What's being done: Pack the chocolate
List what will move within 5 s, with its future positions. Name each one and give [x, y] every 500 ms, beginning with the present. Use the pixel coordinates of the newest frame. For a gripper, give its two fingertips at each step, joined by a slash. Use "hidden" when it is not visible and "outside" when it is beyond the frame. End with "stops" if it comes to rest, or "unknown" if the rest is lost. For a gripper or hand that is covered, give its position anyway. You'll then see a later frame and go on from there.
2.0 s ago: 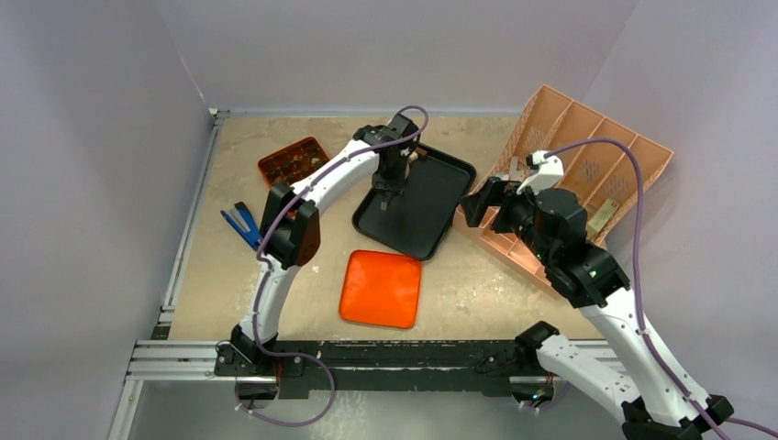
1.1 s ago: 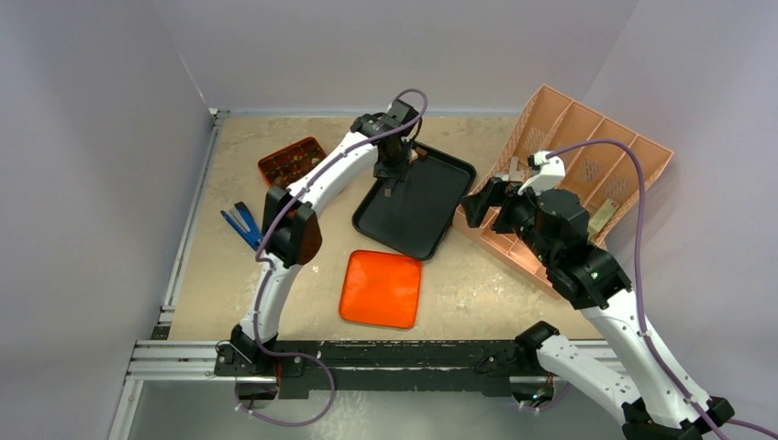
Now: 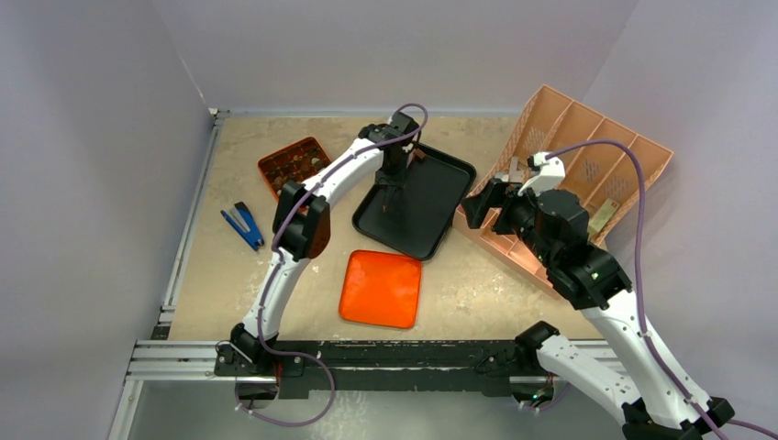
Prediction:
pink-tipped metal tongs: [397, 181] [390, 188] [390, 190] [392, 194] [393, 194] [394, 193] [390, 192] [385, 189] [370, 187] [316, 190] [304, 200]
robot's left gripper: [388, 189]/[397, 190] [382, 197]/[389, 198] [379, 198]/[391, 200] [380, 206]/[392, 208] [382, 204]/[395, 206] [383, 204]/[394, 206] [382, 206]/[391, 207] [383, 200]/[391, 201] [361, 196]/[370, 197] [308, 201]/[317, 200] [298, 213]/[307, 212]

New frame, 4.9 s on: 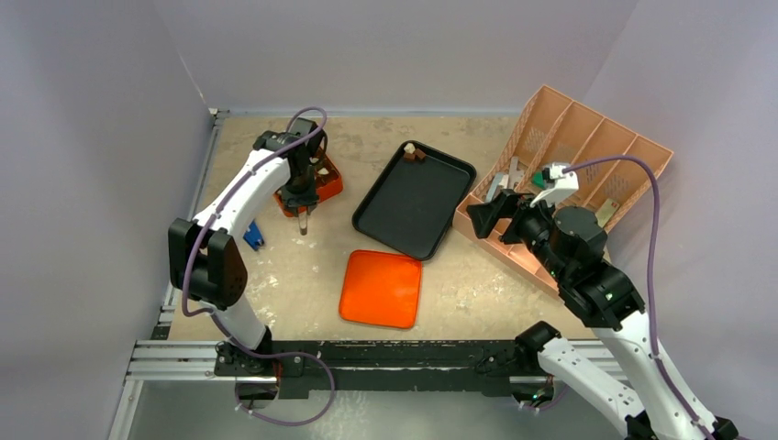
pink-tipped metal tongs: [304, 201] [306, 196] [317, 190] [369, 177] [392, 175] [402, 176] [405, 177] [405, 177] [403, 178] stops
robot's left gripper: [298, 213]/[307, 212] [296, 213]/[309, 212] [305, 202]/[315, 200] [358, 182]/[369, 182] [390, 187]/[402, 188] stops

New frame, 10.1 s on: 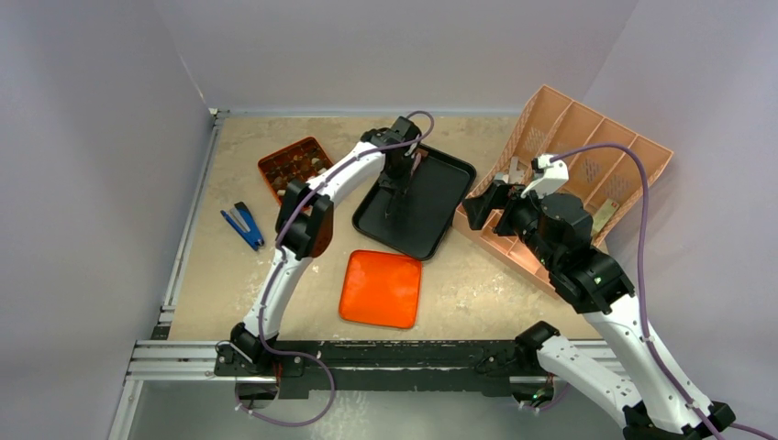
pink-tipped metal tongs: [401, 187] [398, 198] [387, 196] [357, 184] [328, 191] [312, 198] [311, 197] [306, 170] [301, 162] [302, 164] [304, 171]
robot's left gripper: [396, 193]/[403, 195] [391, 207]/[398, 209] [385, 206]/[392, 207] [346, 191]/[353, 191] [313, 201]/[321, 200] [308, 207]/[316, 206] [309, 213]/[319, 211] [303, 177]/[314, 174] [301, 177]/[310, 173] [307, 181]/[315, 177] [313, 188]/[320, 184]
robot's right gripper: [465, 200]/[501, 200] [469, 199]/[505, 200] [470, 200]/[505, 200] [469, 200]/[505, 200] [469, 201]/[504, 201] [470, 201]/[506, 201] [468, 202]/[504, 202] [459, 199]/[495, 198] [455, 196]/[492, 195] [446, 189]/[483, 188] [439, 181]/[476, 180]

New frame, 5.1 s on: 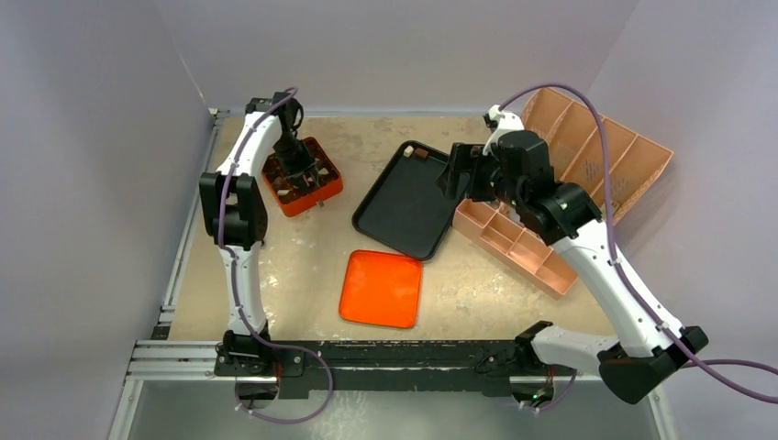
pink-tipped metal tongs: [305, 174] [312, 170] [344, 180] [382, 200] [398, 212] [395, 214] [393, 211] [391, 205] [388, 174] [391, 170] [396, 167]
robot's left gripper: [312, 191]/[319, 187] [307, 176]/[313, 172] [356, 189]/[363, 187] [376, 205]/[383, 206] [389, 219]/[397, 222] [380, 220]/[397, 226] [385, 216]/[401, 218] [385, 210]/[396, 211] [381, 179]/[393, 181] [387, 187]/[398, 190] [396, 176]/[406, 178]
robot's right gripper: [438, 180]/[475, 179] [401, 162]/[430, 164] [413, 152]/[445, 156] [459, 142]/[494, 151] [472, 151]/[508, 162] [473, 151]/[508, 162] [476, 151]/[512, 162] [475, 153]/[510, 164] [448, 162]/[455, 165] [410, 145]/[410, 145] [408, 153]/[410, 154]

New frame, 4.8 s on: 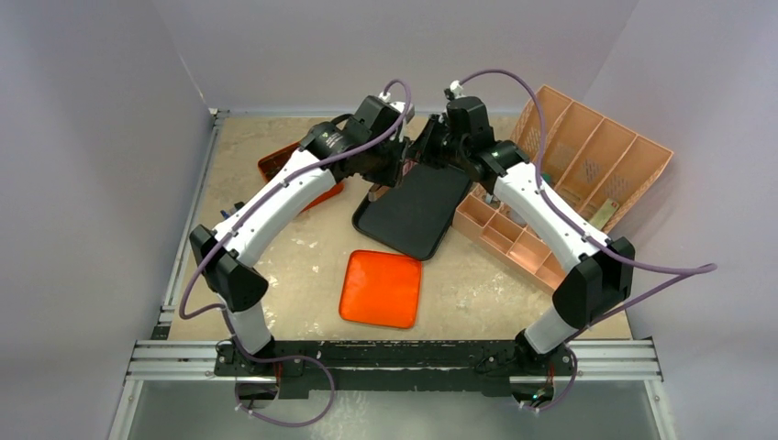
pink-tipped metal tongs: [393, 168] [402, 164] [412, 160] [413, 159] [414, 166] [412, 174] [408, 173] [405, 168] [384, 170] [349, 178] [326, 185]
robot's left gripper: [391, 177]/[400, 180] [397, 167]/[408, 169] [405, 172]/[415, 173] [408, 166]/[419, 166] [407, 175]/[419, 176] [404, 180]/[417, 181] [405, 183]/[414, 184] [402, 177]/[411, 177] [378, 169]/[387, 168] [331, 189]/[340, 185] [326, 197]/[335, 193]
robot's right gripper: [405, 154]/[406, 154] [420, 142]/[443, 151] [461, 144]/[498, 159] [464, 152]/[501, 167] [473, 153]/[511, 167] [474, 153]/[512, 167] [474, 154]/[512, 167] [472, 155]/[510, 168] [469, 155]/[506, 168] [466, 154]/[503, 167] [462, 155]/[498, 168]

